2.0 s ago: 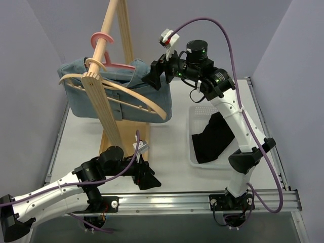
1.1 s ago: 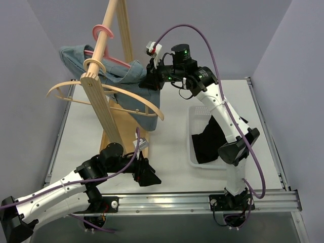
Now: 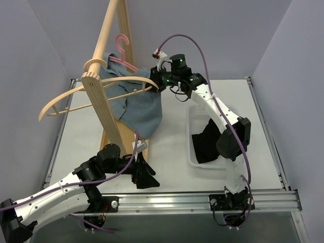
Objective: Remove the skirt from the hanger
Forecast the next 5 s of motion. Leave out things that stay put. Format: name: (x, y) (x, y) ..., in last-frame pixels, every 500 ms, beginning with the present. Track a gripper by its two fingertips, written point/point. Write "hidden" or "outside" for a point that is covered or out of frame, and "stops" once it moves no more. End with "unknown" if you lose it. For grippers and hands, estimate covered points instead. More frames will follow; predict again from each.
blue denim skirt: (132, 96) (165, 99) (197, 117) (197, 145) (196, 152) (196, 157) (196, 158) (198, 158) (204, 161) (206, 158) (203, 151)
pink plastic hanger: (125, 68) (162, 71) (197, 93) (199, 122) (197, 129) (194, 134) (193, 133) (195, 133) (201, 139) (203, 135) (201, 125)
wooden hanger: (99, 92) (101, 94) (104, 96) (104, 90) (104, 92) (105, 94) (106, 95) (110, 96) (108, 97) (106, 97) (106, 96)
robot's left gripper: (156, 173)/(160, 184) (164, 173)/(166, 189) (197, 158)/(202, 180) (191, 101)/(207, 118) (191, 101)/(207, 117) (204, 104)/(207, 106) (203, 101)/(206, 104) (202, 100)/(205, 102) (207, 104)/(210, 107) (195, 97)/(199, 100) (186, 84)/(190, 86)
robot's right gripper: (143, 88)/(143, 88) (178, 96)/(178, 96) (207, 120)/(208, 120) (214, 155)/(214, 154) (213, 170)/(213, 170) (214, 173)/(217, 170) (215, 163)/(222, 156) (223, 150)/(223, 150) (242, 168)/(243, 167) (254, 178)/(254, 178) (256, 180)/(256, 180)

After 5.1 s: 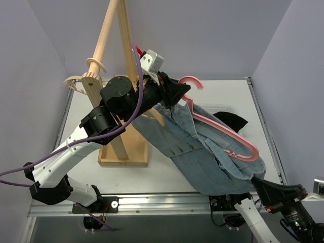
blue denim skirt: (201, 150) (194, 159) (203, 151) (222, 132) (252, 119) (228, 114) (215, 118) (213, 136) (213, 142) stops
pink plastic hanger: (200, 124) (215, 128) (202, 154) (172, 194) (168, 193) (167, 193) (167, 193) (173, 183) (176, 180) (175, 174) (177, 152)
robot's left gripper: (186, 82)/(190, 84) (199, 81)/(202, 83) (201, 93)/(201, 95) (183, 143)/(182, 146) (183, 153)/(183, 155) (183, 153)/(184, 156) (180, 155)/(180, 158) (180, 156)/(180, 158) (182, 156)/(182, 156) (181, 151)/(181, 151) (177, 128)/(177, 128)
robot's right gripper: (253, 177)/(253, 177) (227, 153)/(227, 153) (224, 132)/(224, 132) (254, 96)/(254, 96) (282, 70)/(282, 70) (238, 72)/(238, 72) (239, 86)/(239, 86) (218, 113)/(218, 113) (207, 129)/(222, 135) (214, 146)/(229, 144) (227, 166)/(240, 164)

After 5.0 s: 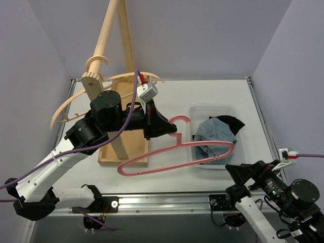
pink plastic hanger: (177, 152) (178, 150) (184, 148) (191, 147) (192, 147) (192, 147) (192, 147) (193, 148) (194, 148) (195, 148) (198, 130)
robot's left gripper: (177, 128)/(177, 129) (178, 125)/(178, 125) (184, 122)/(184, 122) (189, 120)/(189, 120) (190, 120)/(190, 120) (191, 120)/(191, 121) (191, 120)/(191, 121) (190, 119)/(192, 123) (184, 116)/(189, 129) (175, 117)/(181, 131) (164, 134)/(164, 153)
robot's right gripper: (227, 166)/(240, 164) (234, 155)/(249, 158) (232, 147)/(246, 151) (236, 145)/(248, 150) (239, 145)/(248, 149) (242, 144)/(244, 145) (241, 144)/(243, 145) (241, 145)/(243, 146) (242, 146)/(244, 147) (245, 148)/(246, 149) (249, 139)/(251, 141)

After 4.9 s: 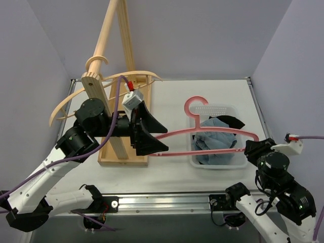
pink plastic hanger: (198, 135) (196, 112) (185, 89) (163, 75) (137, 74) (128, 70) (124, 68) (120, 65) (116, 61) (118, 60) (126, 65)
robot's left gripper: (168, 131)/(169, 148) (155, 152)/(152, 173) (150, 162)/(147, 182) (150, 164)/(149, 180) (150, 167)/(152, 179) stops
robot's right gripper: (249, 141)/(251, 143) (246, 120)/(248, 122) (230, 97)/(232, 98) (208, 77)/(210, 79) (185, 68)/(187, 69) (176, 59)/(179, 60) (172, 54)/(174, 55) (168, 50)/(171, 51) (166, 45)/(169, 46) (170, 49)/(173, 49) (179, 56)/(181, 57)

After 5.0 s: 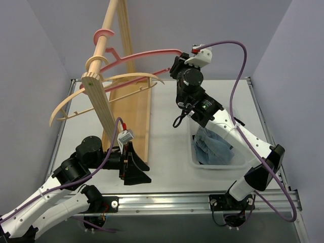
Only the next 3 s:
pink plastic hanger: (126, 65) (125, 69) (130, 71) (115, 80) (110, 69) (109, 71) (112, 74)
wooden hanger: (103, 93) (107, 90) (121, 84) (109, 93) (101, 98) (106, 95) (111, 91)
wooden clothes rack: (116, 89) (122, 87) (130, 85) (124, 87) stops
robot's left gripper: (150, 168)/(152, 180) (152, 170)/(155, 179) (157, 173)/(157, 180) (154, 169)/(155, 176) (153, 170)/(155, 176) (154, 170)/(155, 176) (156, 171)/(156, 176)
robot's right gripper: (179, 56)/(181, 56) (170, 71)/(190, 77) (181, 106)/(198, 112) (165, 96)/(184, 100) (154, 95)/(174, 94) (177, 103)/(195, 103) (201, 125)/(215, 130)

